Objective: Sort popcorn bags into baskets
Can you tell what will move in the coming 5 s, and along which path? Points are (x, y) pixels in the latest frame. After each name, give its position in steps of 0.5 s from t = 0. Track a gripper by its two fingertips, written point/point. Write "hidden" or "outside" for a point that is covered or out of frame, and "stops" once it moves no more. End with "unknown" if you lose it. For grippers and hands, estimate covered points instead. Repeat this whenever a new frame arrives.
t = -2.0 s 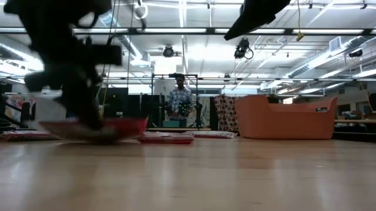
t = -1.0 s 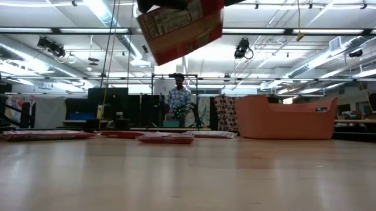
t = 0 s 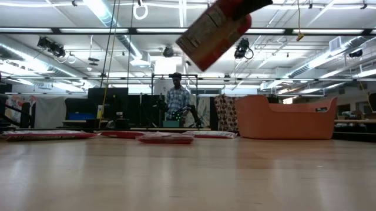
red popcorn bag: (214, 33) (248, 58) (282, 84) (291, 106) hidden hidden hidden hidden hidden hidden hidden
robot's left gripper: outside outside outside outside outside (128, 17)/(128, 5) (101, 66)/(102, 58) (75, 111)/(84, 111) (57, 126)/(61, 133) (51, 136)/(49, 144) (49, 141)/(49, 141)
robot's right gripper: (232, 19)/(231, 19) (274, 41)/(275, 41) (290, 69)/(291, 69) (289, 92)/(291, 92) (261, 110)/(267, 110) (248, 83)/(254, 87) (230, 45)/(233, 50) (218, 34)/(221, 41) (216, 34)/(218, 41) stops

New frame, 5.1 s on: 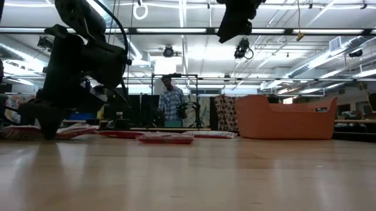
red popcorn bag: (50, 132) (85, 108) (124, 62) (163, 16) (187, 21) (200, 23) (214, 26) (220, 28) (226, 30) (231, 32) (253, 49)
robot's left gripper: (51, 140)/(50, 140) (84, 101)/(84, 101) (134, 27)/(134, 26) outside (191, 28)/(191, 27) (205, 22)/(205, 22) (212, 14)/(212, 14) (212, 6)/(212, 6) (211, 5)/(211, 4) (200, 7)/(202, 1) outside
robot's right gripper: (218, 36)/(220, 42) (232, 37)/(232, 43) (222, 10)/(222, 19) outside outside/(246, 8) outside/(248, 6) outside/(231, 2) (228, 6)/(224, 7) (228, 6)/(227, 7) (239, 13)/(239, 13) (261, 32)/(262, 32)

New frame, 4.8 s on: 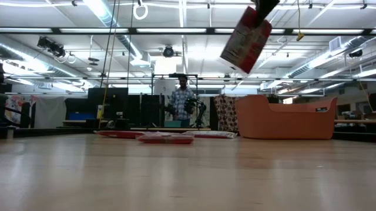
red popcorn bag: (247, 40) (263, 62) (290, 88) (294, 103) hidden hidden hidden hidden hidden hidden hidden
red popcorn bag: (125, 134) (125, 134) (125, 134) (125, 134) (125, 134) (125, 134) (125, 134) (125, 134) (128, 134) (137, 121) (172, 65)
red popcorn bag: (165, 138) (165, 138) (165, 138) (165, 138) (165, 138) (165, 138) (165, 138) (165, 138) (165, 138) (168, 138) (179, 138)
robot's left gripper: outside outside outside outside (142, 1)/outside (141, 75)/(141, 74) (121, 108)/(114, 113) (124, 120)/(116, 126) (123, 134)/(115, 139) (129, 122)/(129, 123) (168, 47)/(168, 47)
robot's right gripper: (255, 26)/(255, 26) (267, 48)/(268, 48) (289, 71)/(290, 71) (296, 89)/(298, 89) (261, 84)/(269, 88) (255, 56)/(263, 61) (238, 20)/(243, 31) outside/(230, 9) outside outside (219, 19)/(214, 24)

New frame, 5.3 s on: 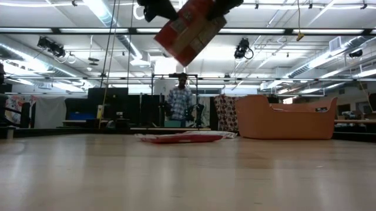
red popcorn bag: (191, 30) (226, 37) (272, 63) (277, 82) (281, 98) (284, 114) (282, 113) stops
red popcorn bag: (179, 138) (179, 138) (179, 138) (179, 138) (179, 138) (179, 138) (179, 138) (179, 138) (178, 138) (173, 135) (172, 131)
robot's left gripper: (178, 19)/(178, 19) (177, 11)/(177, 5) (176, 12)/(180, 0) (174, 16)/(179, 5) (167, 22)/(172, 12) (175, 64)/(178, 59) (189, 109)/(195, 108) (188, 119)/(199, 118) (178, 135)/(184, 140) (168, 138)/(169, 138) (172, 120)/(172, 120)
robot's right gripper: (207, 18)/(204, 22) (226, 21)/(226, 22) (269, 54)/(270, 54) (286, 87)/(286, 86) (264, 105)/(271, 104) (239, 60)/(249, 65) (219, 36)/(227, 43) (220, 32)/(229, 39) (221, 30)/(229, 38) (223, 28)/(230, 36) (230, 31)/(233, 38)

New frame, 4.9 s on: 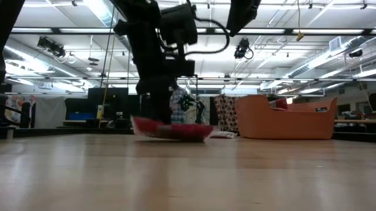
red popcorn bag: (173, 130) (167, 135) (169, 139) (169, 139) (169, 139) (169, 139) (168, 138) (175, 110) (178, 95) (185, 88) (190, 84)
robot's left gripper: (170, 126)/(170, 126) (176, 103)/(176, 103) (169, 110)/(168, 109) (131, 136)/(119, 145) (138, 128)/(120, 141) (151, 132)/(132, 144) (140, 142)/(138, 143) (157, 91)/(157, 91) (166, 64)/(166, 64) (170, 60)/(170, 60) (178, 53)/(178, 53)
robot's right gripper: (228, 30)/(231, 36) (232, 35)/(233, 42) (239, 55)/(238, 59) (238, 38)/(241, 43) (240, 31)/(243, 39) (239, 30)/(241, 39) (239, 29)/(240, 38) (227, 34)/(220, 42) (213, 52)/(207, 57) (194, 52)/(194, 60) (190, 56)/(190, 59)

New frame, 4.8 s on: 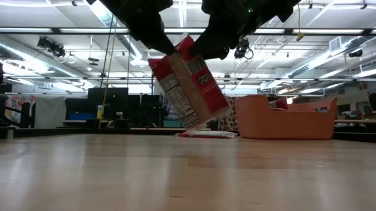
red popcorn bag: (189, 84) (197, 83) (221, 72) (248, 66) (265, 83) (282, 99) (287, 105) (288, 108) stops
robot's left gripper: (177, 54)/(177, 54) (179, 53)/(179, 52) (173, 46)/(174, 44) (169, 50)/(170, 47) (169, 52)/(170, 50) (168, 53)/(170, 51) (169, 65)/(172, 63) (167, 48)/(168, 45) (137, 15)/(137, 12) outside (140, 4)/(140, 1)
robot's right gripper: (189, 53)/(189, 60) (193, 60)/(192, 60) (212, 51)/(212, 51) (259, 62)/(258, 61) (272, 83)/(271, 82) (276, 100)/(274, 98) (268, 75)/(270, 75) (233, 53)/(235, 59) (214, 50)/(217, 57) (188, 76)/(192, 78) (202, 118)/(205, 116)

